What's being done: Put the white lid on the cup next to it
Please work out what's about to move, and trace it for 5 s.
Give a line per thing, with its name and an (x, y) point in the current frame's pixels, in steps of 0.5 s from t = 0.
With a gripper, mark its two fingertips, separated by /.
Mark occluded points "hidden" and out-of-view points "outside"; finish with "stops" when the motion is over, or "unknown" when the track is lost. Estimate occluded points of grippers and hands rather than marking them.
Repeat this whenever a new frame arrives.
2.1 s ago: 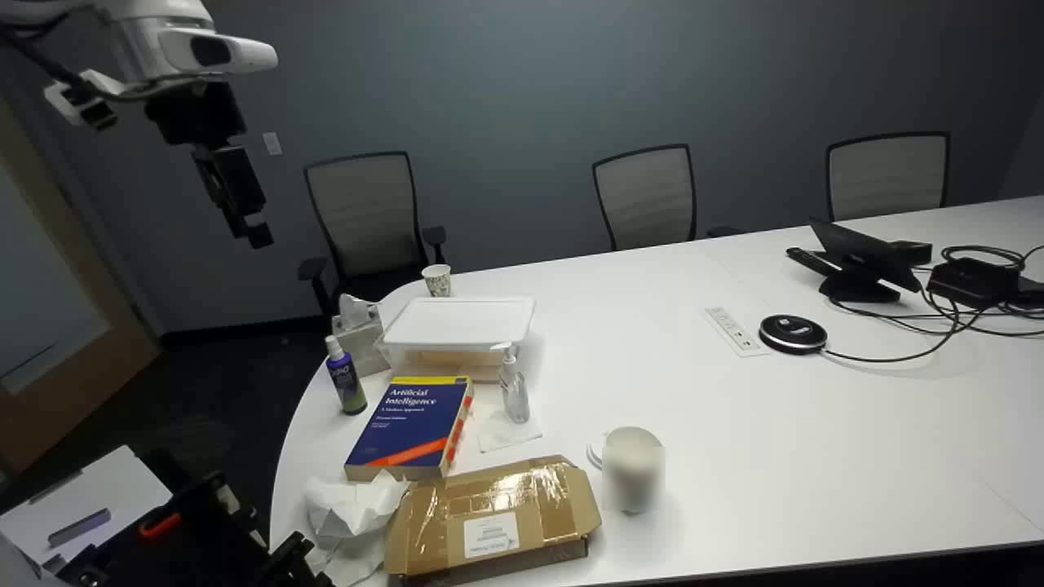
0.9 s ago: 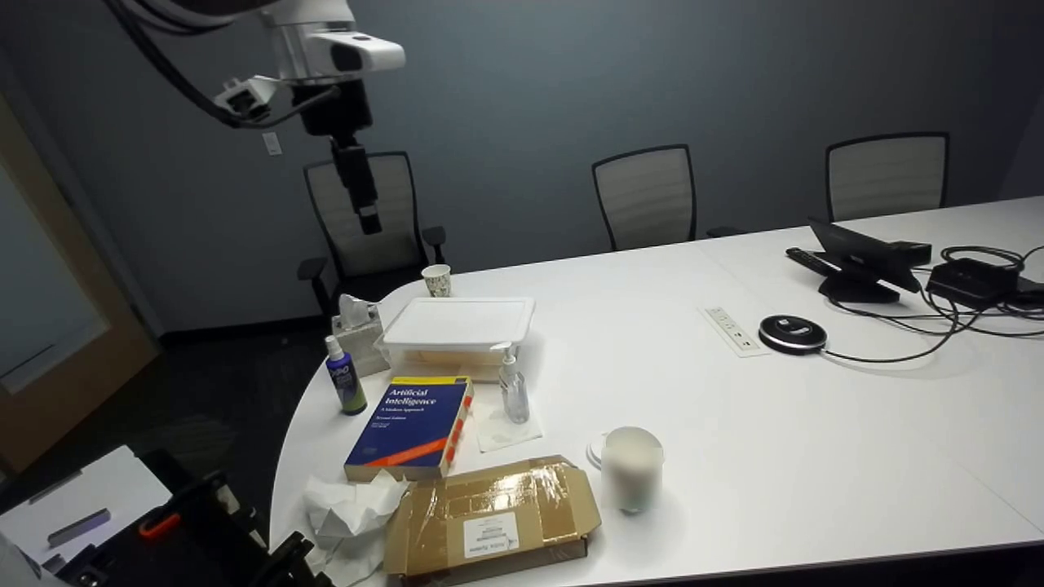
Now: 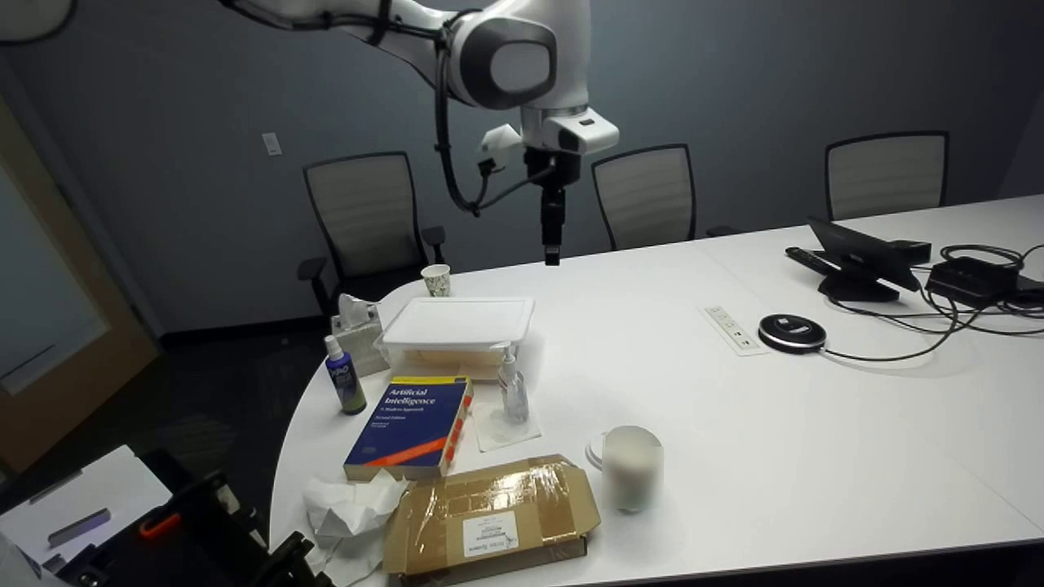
gripper: (551, 261)/(552, 234) (593, 318)/(599, 287) (591, 347)/(602, 316) (590, 351)/(601, 319) (589, 372)/(604, 342) (605, 388)/(625, 361) (605, 417)/(627, 392) (603, 434)/(625, 410) stops

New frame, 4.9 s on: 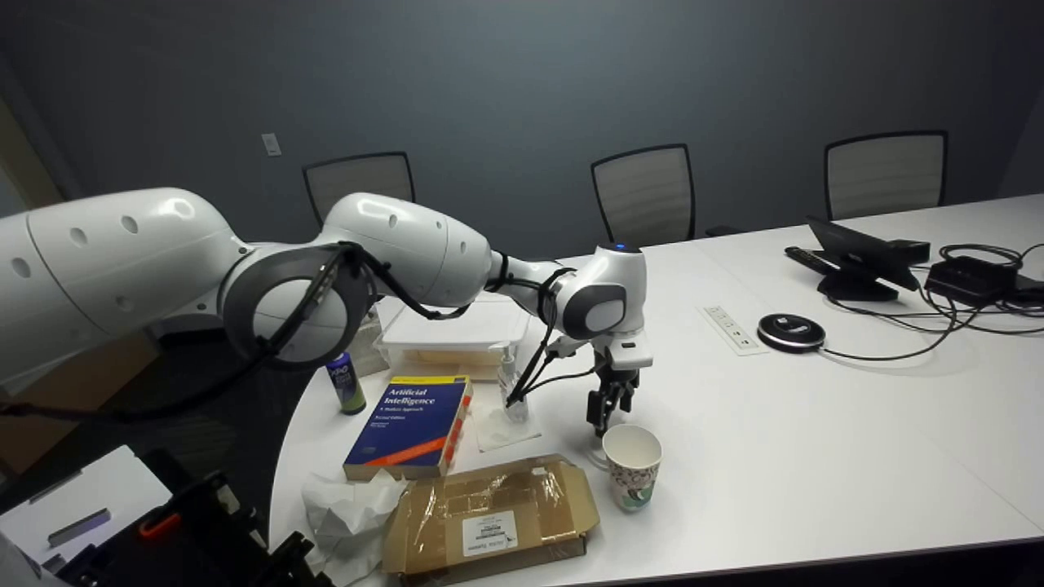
white cup lid: (610, 452) (610, 452) (610, 452) (610, 452) (610, 450) (619, 426) (617, 393) (621, 385) (625, 405) (616, 414) (620, 429)
gripper: (602, 436)/(623, 410) (602, 437)/(623, 411) (605, 444)/(625, 420) (612, 440)/(620, 430) (616, 437)/(617, 436) (626, 416)/(627, 415) (625, 379)/(625, 379) (630, 366)/(631, 365) (633, 395)/(634, 395) (626, 402)/(627, 401) (631, 417)/(632, 416)

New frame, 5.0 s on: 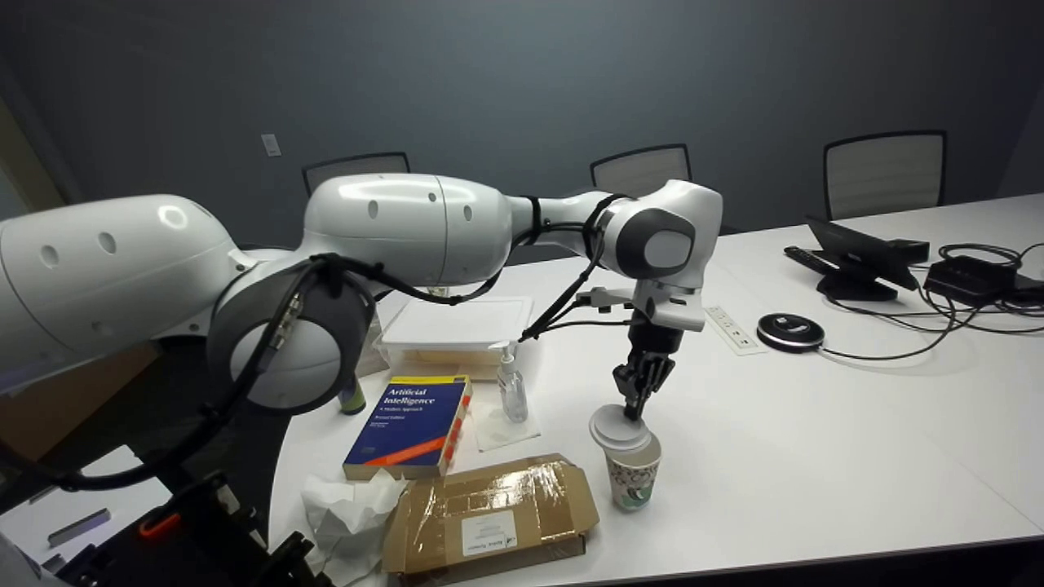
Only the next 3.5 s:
gripper: (631, 417)/(632, 416) (638, 417)/(639, 417) (644, 421)/(646, 420) (646, 422)/(647, 421) (642, 424)/(651, 420) (632, 425)/(660, 411) (635, 408)/(668, 391) (643, 352)/(675, 334)

